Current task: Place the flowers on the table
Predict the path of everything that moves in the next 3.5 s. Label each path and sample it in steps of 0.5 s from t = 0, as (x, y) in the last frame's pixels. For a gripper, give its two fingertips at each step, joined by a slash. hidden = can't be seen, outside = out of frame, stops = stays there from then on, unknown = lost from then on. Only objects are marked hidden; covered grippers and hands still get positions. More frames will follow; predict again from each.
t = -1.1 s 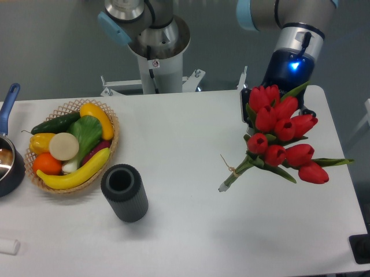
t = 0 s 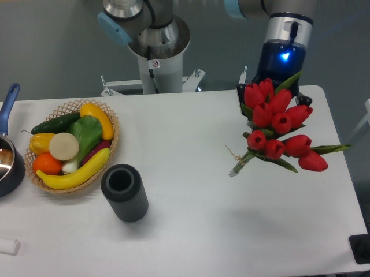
red tulip bouquet: (278, 129) (280, 132) (269, 146) (247, 167) (229, 183) (217, 199) (211, 212) (209, 215)
gripper: (271, 143)/(251, 139) (279, 143)/(259, 140) (270, 150)/(252, 149) (254, 168)/(238, 166) (244, 173)/(230, 169) (229, 191)/(217, 186) (230, 201)/(211, 193) (243, 198)/(211, 186)

